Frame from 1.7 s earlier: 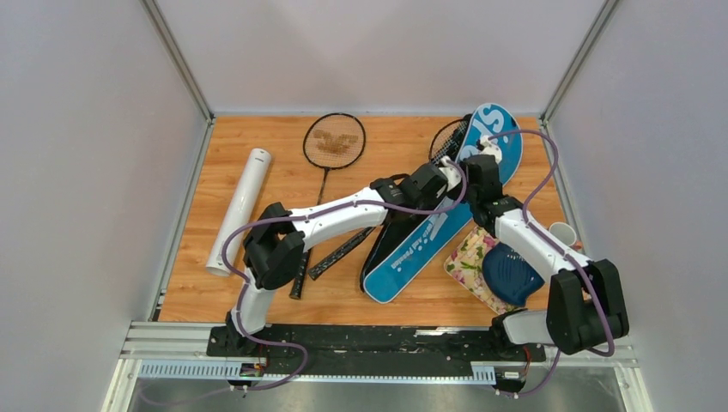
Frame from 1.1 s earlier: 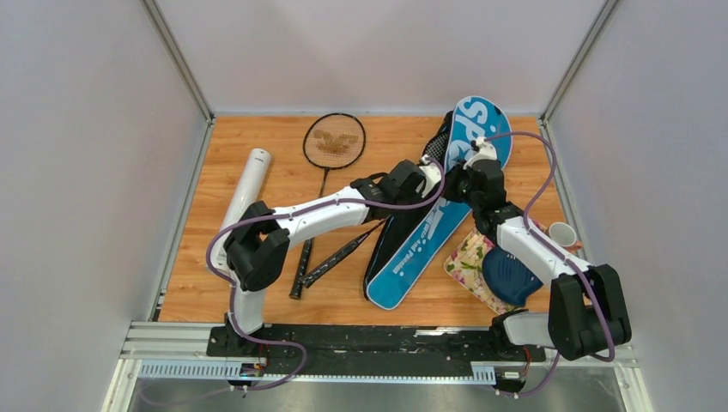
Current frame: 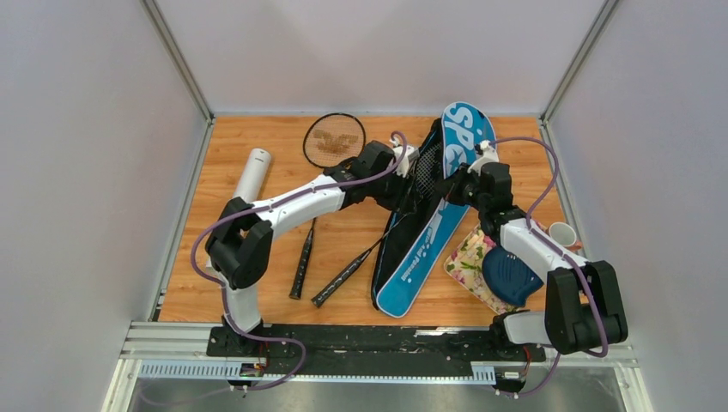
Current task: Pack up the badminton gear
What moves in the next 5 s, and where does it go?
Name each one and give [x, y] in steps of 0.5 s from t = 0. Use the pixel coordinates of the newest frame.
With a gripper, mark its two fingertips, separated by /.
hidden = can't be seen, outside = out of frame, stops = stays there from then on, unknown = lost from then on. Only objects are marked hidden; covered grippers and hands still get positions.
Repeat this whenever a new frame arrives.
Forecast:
black badminton racket: [392, 217] [393, 218] [393, 219] [394, 217] [396, 202] [408, 196] [412, 198] [412, 203] [412, 208] [412, 210] [409, 205]
robot's left gripper: [405, 205]/[416, 210] [364, 230]/[375, 236] [356, 258]/[367, 264] [363, 263]/[367, 265] [367, 240]/[369, 242] [387, 229]/[391, 231] [398, 234]/[402, 235] [389, 229]/[406, 234] [367, 225]/[382, 227] [389, 207]/[400, 208] [395, 201]/[395, 201]

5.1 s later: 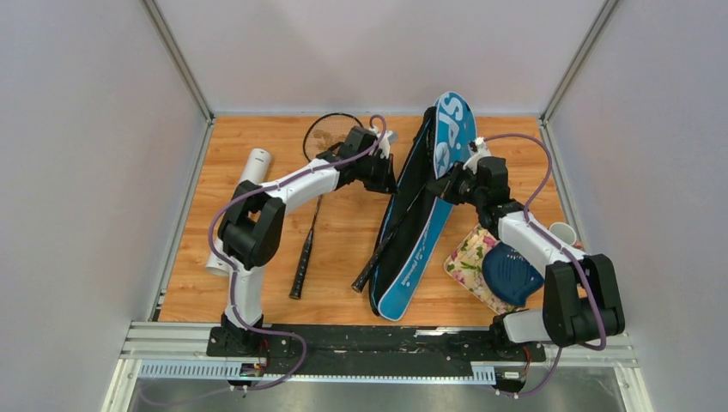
blue racket bag: [422, 206] [417, 202] [411, 200] [407, 199] [411, 200] [413, 201] [408, 199] [410, 200] [410, 201] [414, 202] [428, 204]
robot's left gripper: [398, 191]/[398, 191] [400, 183]/[400, 183] [400, 183]/[400, 183] [401, 184]/[401, 184] [407, 186]/[407, 186] [407, 186]/[407, 186] [406, 185]/[406, 185] [405, 186]/[405, 186] [404, 188]/[404, 188] [405, 188]/[405, 188] [384, 179]/[400, 184]
robot's right gripper: [428, 185]/[428, 185] [436, 190]/[438, 191] [428, 200]/[454, 203] [392, 214]/[400, 214] [391, 231]/[400, 232] [395, 238]/[407, 241] [400, 236]/[403, 237] [393, 236]/[418, 239] [423, 180]/[452, 185] [428, 188]/[444, 189] [441, 182]/[442, 182]

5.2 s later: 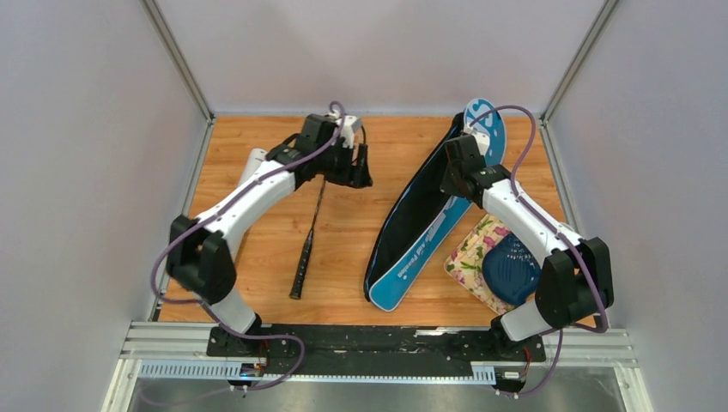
blue racket bag: [435, 205] [430, 204] [422, 203] [422, 203] [421, 203] [421, 203] [420, 203] [423, 202] [421, 202] [414, 204] [412, 205]
black badminton racket: [322, 203] [322, 203] [322, 203] [319, 207] [337, 200] [355, 202] [363, 205] [374, 205] [381, 205] [394, 196] [401, 203]
robot's left gripper: [353, 178]/[372, 183] [304, 218]/[323, 220] [310, 217]/[316, 217] [313, 217]/[313, 217] [316, 203]/[316, 203] [337, 225]/[337, 225] [348, 223]/[348, 223] [358, 230]/[358, 230] [374, 225]/[374, 225] [395, 205]/[395, 205] [404, 212]/[405, 212]
robot's right gripper: [449, 186]/[449, 186] [445, 183]/[445, 183] [441, 181]/[441, 181] [440, 182]/[440, 182] [439, 182]/[439, 182] [438, 178]/[438, 178] [438, 178]/[438, 178] [435, 179]/[435, 179] [430, 178]/[430, 178] [422, 179]/[422, 179] [420, 180]/[420, 180]

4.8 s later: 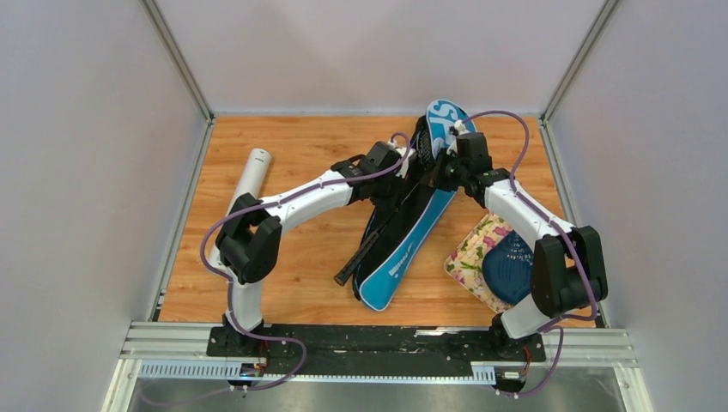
blue racket bag: [413, 205] [410, 206] [410, 206] [411, 205] [411, 204] [408, 201] [403, 204] [399, 204] [398, 198] [405, 211] [407, 213]
black badminton racket: [399, 199] [404, 209] [406, 210] [409, 211] [410, 210] [408, 207] hidden hidden hidden [409, 232] [412, 233]
robot's left gripper: [401, 209]/[401, 209] [393, 208]/[407, 213] [356, 214]/[371, 217] [364, 244]/[378, 243] [382, 228]/[382, 228] [382, 219]/[382, 219] [383, 218]/[383, 218] [390, 216]/[390, 216] [384, 213]/[384, 213] [383, 216]/[383, 216] [385, 221]/[385, 221]
robot's right gripper: [421, 180]/[421, 180] [422, 181]/[422, 181] [425, 181]/[425, 181] [424, 182]/[424, 182] [427, 182]/[428, 182] [428, 195]/[449, 198] [402, 218]/[420, 218] [380, 240]/[383, 239] [389, 251]/[394, 251] [381, 253]/[394, 256] [383, 258]/[394, 262]

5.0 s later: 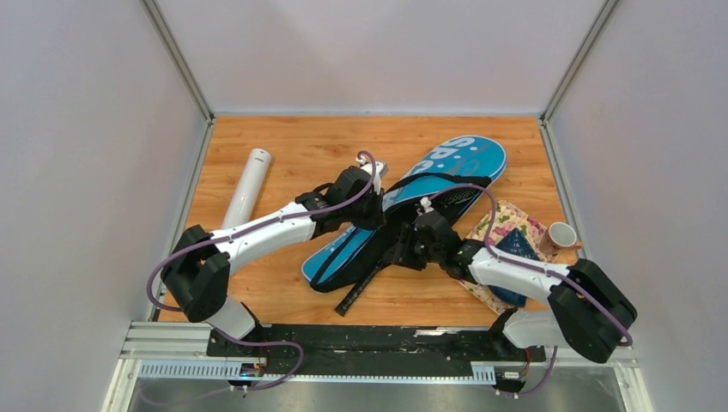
blue racket bag: [407, 213] [405, 217] [398, 221] [397, 221] [398, 224] [401, 225] [403, 225] [399, 224] [395, 224] [391, 229] [387, 234]
robot's left gripper: [385, 221]/[385, 221] [385, 229]/[385, 229] [385, 233]/[385, 233] [384, 237]/[384, 237] [392, 238]/[392, 238] [390, 238]/[390, 238] [389, 240]/[389, 240] [388, 239]/[388, 239] [379, 240]/[379, 240] [384, 215]/[401, 226] [395, 219]/[410, 239]
robot's right gripper: [382, 257]/[392, 261] [377, 257]/[386, 261] [379, 259]/[379, 259] [381, 242]/[381, 243] [378, 243]/[389, 248] [429, 218]/[448, 226] [440, 206]/[454, 215] [437, 201]/[441, 203] [429, 186]/[429, 186] [419, 188]/[419, 188] [416, 194]/[416, 194]

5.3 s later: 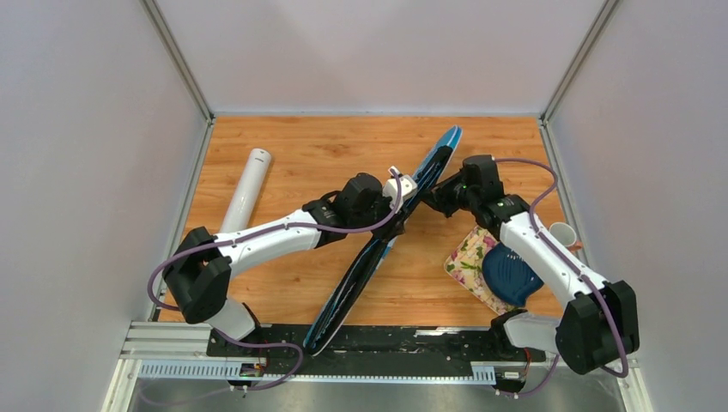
robot's left gripper: [397, 220]/[404, 229] [396, 221]/[396, 221] [397, 224]/[397, 224] [398, 226]/[398, 226] [399, 227]/[399, 227] [400, 228]/[400, 228] [401, 232]/[401, 232] [401, 232]/[401, 232] [401, 230]/[401, 230] [394, 220]/[394, 220] [358, 197]/[376, 200]
robot's right gripper: [417, 194]/[417, 194] [445, 169]/[456, 178] [452, 155]/[454, 156] [453, 155]/[453, 155] [446, 151]/[449, 153] [444, 147]/[447, 150] [451, 135]/[456, 138] [453, 152]/[462, 156] [429, 183]/[450, 194] [406, 183]/[416, 188] [389, 155]/[389, 155]

